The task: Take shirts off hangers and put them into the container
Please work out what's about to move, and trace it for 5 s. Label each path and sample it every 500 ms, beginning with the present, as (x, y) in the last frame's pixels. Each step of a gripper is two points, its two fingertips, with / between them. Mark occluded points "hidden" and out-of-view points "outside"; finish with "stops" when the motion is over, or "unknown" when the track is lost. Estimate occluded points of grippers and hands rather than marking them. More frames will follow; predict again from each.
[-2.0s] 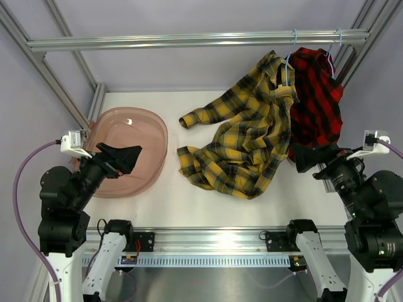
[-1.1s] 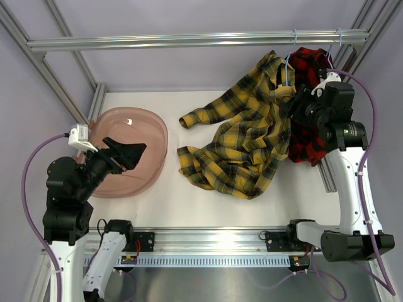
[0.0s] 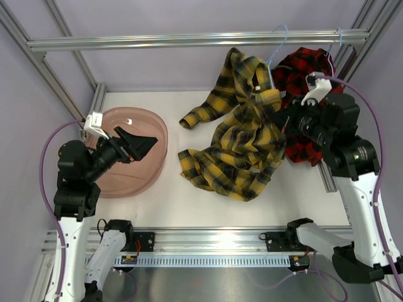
yellow plaid shirt: (238, 135) (223, 157) (216, 165) (213, 167) (211, 171) (208, 174) (210, 177) (221, 179) (222, 181) (216, 187) (213, 189)
light blue wire hanger: (263, 82) (218, 135) (211, 139) (206, 141) (203, 140) (200, 140) (201, 139) (209, 139) (213, 129) (216, 132) (203, 167)
robot's left gripper: (142, 139)/(156, 137) (174, 124)/(190, 125) (191, 124)/(205, 128) (201, 122)/(213, 127) (204, 123)/(207, 124) (202, 122)/(202, 122) (199, 112)/(199, 112) (198, 113)/(198, 113) (199, 92)/(199, 92) (211, 96)/(212, 96) (209, 139)/(209, 139)
robot's right gripper: (271, 116)/(271, 116) (236, 166)/(236, 166) (228, 170)/(228, 170) (225, 172)/(225, 172) (224, 176)/(224, 176) (224, 179)/(235, 172) (243, 182)/(249, 177) (267, 178)/(267, 178) (276, 182)/(276, 182) (255, 180)/(255, 180) (252, 154)/(267, 148)

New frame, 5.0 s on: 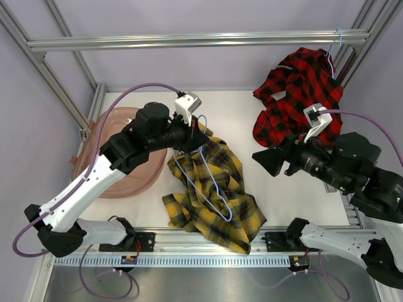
light blue wire hanger: (201, 170) (211, 165) (215, 159) (215, 163) (220, 153) (236, 106) (245, 76) (242, 78) (235, 80) stops
robot's left gripper: (208, 139)/(209, 139) (222, 134)/(222, 134) (223, 127)/(223, 127) (184, 136)/(208, 144) (165, 116)/(192, 123) (196, 172)/(215, 187) (204, 171)/(224, 187) (197, 170)/(218, 186) (197, 173)/(217, 188) (200, 182)/(219, 198) (205, 193)/(225, 210)
robot's right gripper: (252, 154)/(266, 148) (225, 171)/(232, 166) (226, 173)/(227, 173) (231, 166)/(231, 166) (233, 158)/(233, 158) (248, 98)/(248, 98) (249, 84)/(249, 84) (244, 95)/(244, 95) (240, 98)/(249, 98) (249, 95)/(267, 94) (262, 107)/(281, 106)

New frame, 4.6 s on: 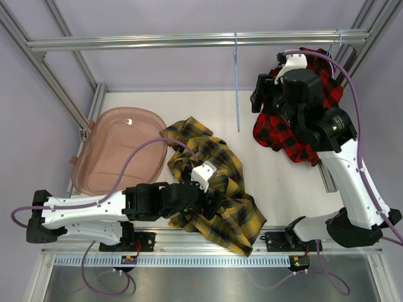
yellow plaid shirt: (213, 189) (211, 185) (210, 181) (174, 144) (127, 129) (98, 124) (84, 121) (91, 119) (120, 132) (133, 154) (133, 159)
robot's left gripper: (203, 186)/(222, 203) (205, 192)/(224, 207) (213, 155)/(213, 155) (99, 52)/(99, 52) (39, 25)/(39, 25) outside outside outside (92, 61)/(92, 61) (111, 104)/(111, 104) (129, 136)/(132, 135)
robot's right gripper: (253, 97)/(272, 97) (266, 109)/(286, 109) (282, 124)/(302, 123) (283, 138)/(301, 136) (266, 145)/(283, 141) (261, 159)/(275, 154) (255, 165)/(269, 159) (252, 167)/(265, 162) (254, 167)/(267, 162) (263, 173)/(275, 166) (266, 176)/(277, 168)

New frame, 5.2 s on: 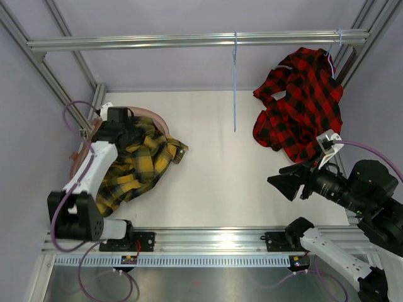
yellow plaid shirt: (133, 161) (133, 161) (133, 161) (134, 161) (135, 161) (135, 162) (132, 149) stops
robot's left gripper: (123, 141)/(133, 133) (106, 136)/(125, 127) (123, 160)/(143, 159) (141, 168)/(159, 170) (137, 168)/(155, 168) (144, 165)/(144, 165) (106, 101)/(106, 101) (109, 93)/(109, 93) (119, 146)/(137, 140) (169, 127)/(186, 129) (174, 130)/(190, 137)
robot's right gripper: (268, 177)/(279, 169) (270, 183)/(280, 173) (266, 185)/(276, 176) (266, 185)/(276, 176) (263, 185)/(273, 176) (265, 187)/(275, 178) stops

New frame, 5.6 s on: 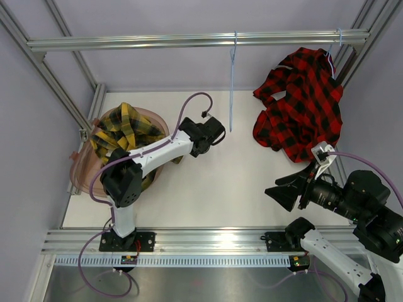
robot's left gripper: (172, 137)/(185, 147) (171, 140)/(181, 152) (175, 142)/(175, 142) (172, 129)/(172, 129) (131, 131)/(131, 131) (125, 157)/(125, 157) (108, 151)/(123, 145) (128, 140)/(145, 134) (160, 144)/(176, 144) stops
robot's right gripper: (266, 189)/(275, 180) (268, 190)/(277, 181) (268, 191)/(278, 182) (270, 190)/(279, 181) (270, 190)/(279, 181) (276, 188)/(286, 178) (279, 184)/(289, 175) (291, 122)/(317, 124) (333, 84)/(362, 93) (318, 94)/(338, 100) (325, 95)/(325, 95)

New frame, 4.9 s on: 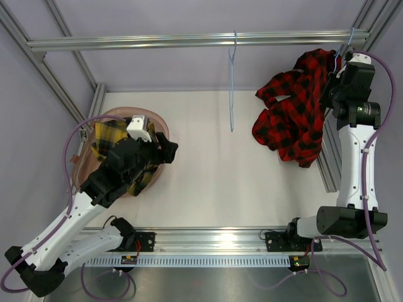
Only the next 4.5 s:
red and black plaid shirt: (298, 108) (290, 97) (280, 108) (277, 121) (265, 149) (248, 180) (236, 191) (223, 194) (209, 191) (197, 191)
light blue wire hanger: (330, 72) (313, 49) (285, 67) (284, 89) (271, 124) (248, 158) (238, 167) (226, 168) (215, 163) (206, 164)
robot's left gripper: (159, 143)/(177, 144) (158, 145)/(176, 146) (160, 145)/(177, 148) (176, 139)/(192, 146) (201, 112)/(214, 126) (245, 115)/(244, 127) (250, 131)/(246, 139) (250, 140)/(250, 140) (227, 133)/(227, 133) (215, 130)/(215, 130)
robot's right gripper: (325, 96)/(325, 96) (318, 70)/(318, 70) (286, 85)/(286, 85) (289, 111)/(289, 111) (280, 155)/(280, 155) (265, 196)/(265, 196) (262, 202)/(262, 202) (262, 204)/(262, 204) (265, 200)/(275, 189) (266, 196)/(277, 185)

